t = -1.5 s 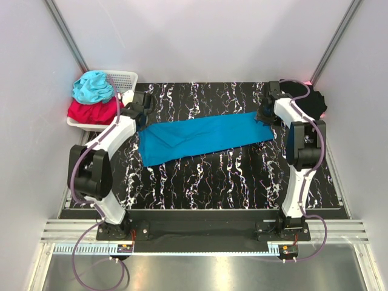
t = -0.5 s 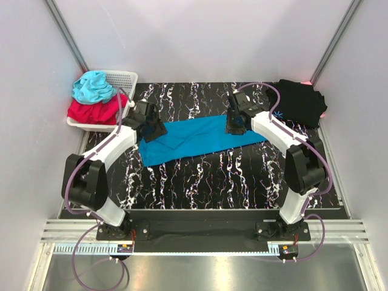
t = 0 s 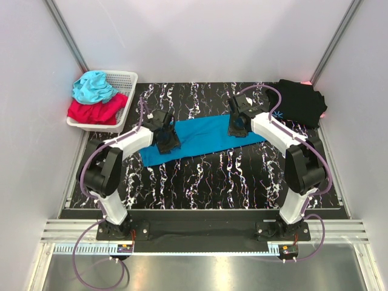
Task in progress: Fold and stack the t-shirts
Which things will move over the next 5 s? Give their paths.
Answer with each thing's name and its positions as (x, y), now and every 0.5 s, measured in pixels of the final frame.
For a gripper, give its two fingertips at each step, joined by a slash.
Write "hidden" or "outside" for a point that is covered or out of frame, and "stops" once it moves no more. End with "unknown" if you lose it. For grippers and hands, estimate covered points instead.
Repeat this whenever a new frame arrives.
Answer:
robot's left gripper: (170, 151)/(179, 147) (171, 149)/(179, 146) (173, 146)/(175, 146) (174, 144)/(174, 144) (172, 123)/(172, 123) (164, 127)/(181, 123) (158, 131)/(176, 126) (161, 141)/(179, 136) (158, 150)/(175, 145) (158, 142)/(174, 135) (165, 128)/(181, 121)
robot's right gripper: (231, 135)/(236, 136) (233, 136)/(238, 136) (234, 137)/(238, 138) (234, 137)/(238, 137) (234, 137)/(238, 138) (235, 137)/(239, 138) (247, 132)/(251, 133) (250, 123)/(254, 124) (253, 127)/(257, 128) (255, 137)/(260, 138) (240, 158)/(245, 158)

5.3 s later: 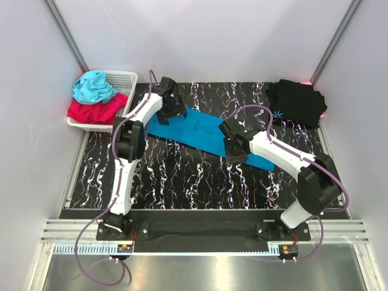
blue t-shirt: (210, 137) (212, 138) (214, 138) (216, 138) (213, 141) (202, 149) (202, 147) stops
robot's left gripper: (169, 124)/(185, 118) (163, 119)/(181, 115) (169, 125)/(180, 124) (168, 130)/(180, 129) (168, 128)/(180, 127) (166, 120)/(178, 119) (175, 111)/(187, 109) (162, 112)/(176, 108) (181, 144)/(195, 141) (204, 157)/(217, 156) (205, 169)/(218, 168)
robot's right gripper: (230, 164)/(235, 164) (241, 147)/(246, 147) (256, 147)/(258, 147) (265, 147)/(268, 148) (256, 160)/(258, 160) (223, 185)/(226, 184) (207, 181)/(209, 181) (224, 136)/(228, 136) (219, 111)/(223, 111) (198, 109)/(201, 109) (191, 122)/(194, 123)

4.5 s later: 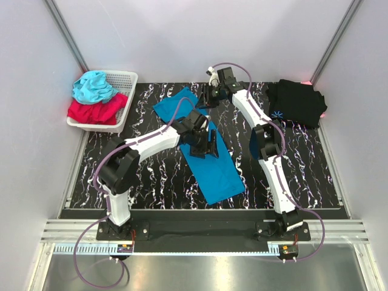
robot's left gripper: (205, 157)/(218, 156) (205, 169)/(218, 168) (200, 171)/(214, 170) (194, 169)/(208, 168) (192, 167)/(207, 168) (187, 152)/(203, 152) (172, 170)/(188, 168) (176, 174)/(190, 170) (174, 185)/(188, 181) (178, 187)/(192, 184) (181, 186)/(195, 183)
robot's right gripper: (196, 108)/(199, 108) (191, 124)/(195, 125) (196, 122)/(200, 124) (207, 119)/(212, 121) (212, 119)/(217, 120) (221, 95)/(226, 96) (239, 145)/(246, 146) (238, 178)/(245, 179) (234, 195)/(240, 196) (229, 192)/(235, 192) (225, 187)/(231, 187)

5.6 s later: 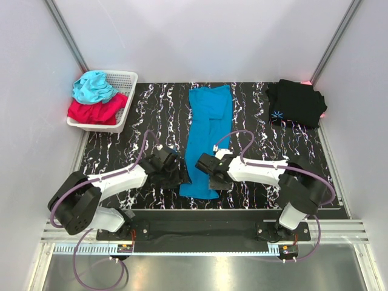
blue t-shirt: (207, 142) (207, 142) (207, 142) (207, 142) (207, 142) (207, 142) (207, 142) (207, 142) (206, 141) (208, 135) (209, 127)
robot's left gripper: (176, 186)/(190, 182) (176, 186)/(190, 182) (176, 186)/(191, 183) (178, 187)/(191, 183) (176, 196)/(185, 193) (176, 196)/(187, 193) (177, 191)/(188, 188) (183, 190)/(183, 190) (180, 189)/(180, 189) (185, 174)/(185, 174) (189, 151)/(189, 151)
robot's right gripper: (215, 188)/(223, 188) (217, 186)/(225, 186) (215, 194)/(222, 195) (215, 196)/(223, 197) (215, 196)/(222, 197) (215, 196)/(219, 196) (215, 196)/(219, 196) (216, 195)/(216, 195) (218, 191)/(218, 191) (220, 181)/(220, 181) (226, 151)/(226, 151)

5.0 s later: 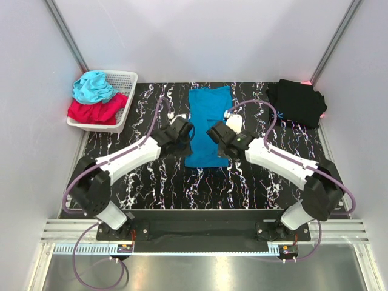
blue t-shirt: (209, 127) (209, 123) (210, 120) stops
robot's left gripper: (189, 153)/(189, 153) (193, 130)/(193, 130) (184, 119)/(201, 116) (180, 126)/(198, 123) (180, 115)/(196, 112) (193, 122)/(193, 122) (201, 121)/(201, 121) (198, 122)/(198, 122) (197, 110)/(197, 110) (195, 100)/(195, 100) (184, 119)/(198, 119)
robot's right gripper: (226, 152)/(226, 152) (226, 134)/(226, 134) (225, 121)/(230, 121) (226, 118)/(231, 119) (227, 116)/(229, 116) (230, 120)/(230, 120) (235, 116)/(235, 116) (237, 119)/(237, 119) (237, 131)/(237, 131) (235, 134)/(235, 134) (226, 132)/(227, 132)

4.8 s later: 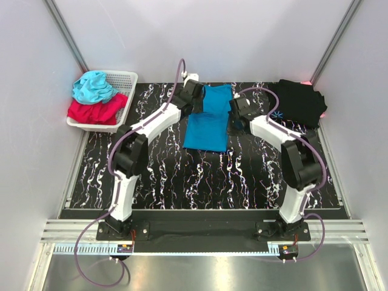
blue t-shirt: (209, 119) (209, 119) (209, 119) (210, 126) (209, 141) (207, 157) (202, 167) (200, 169) stops
robot's left gripper: (187, 108)/(198, 108) (186, 129)/(199, 129) (189, 140)/(202, 140) (189, 148)/(202, 148) (195, 180)/(208, 182) (194, 192)/(207, 193) (181, 200)/(192, 198) (159, 194)/(171, 193) (168, 182)/(181, 181) (167, 198)/(178, 195) (172, 206)/(182, 203)
robot's right gripper: (228, 133)/(229, 134) (220, 127)/(222, 127) (216, 138)/(217, 138) (218, 147)/(219, 147) (218, 166)/(219, 166) (215, 186)/(216, 186) (216, 189)/(217, 190) (222, 178)/(224, 178) (221, 170)/(224, 169) (233, 195)/(235, 195) (227, 205)/(230, 205)

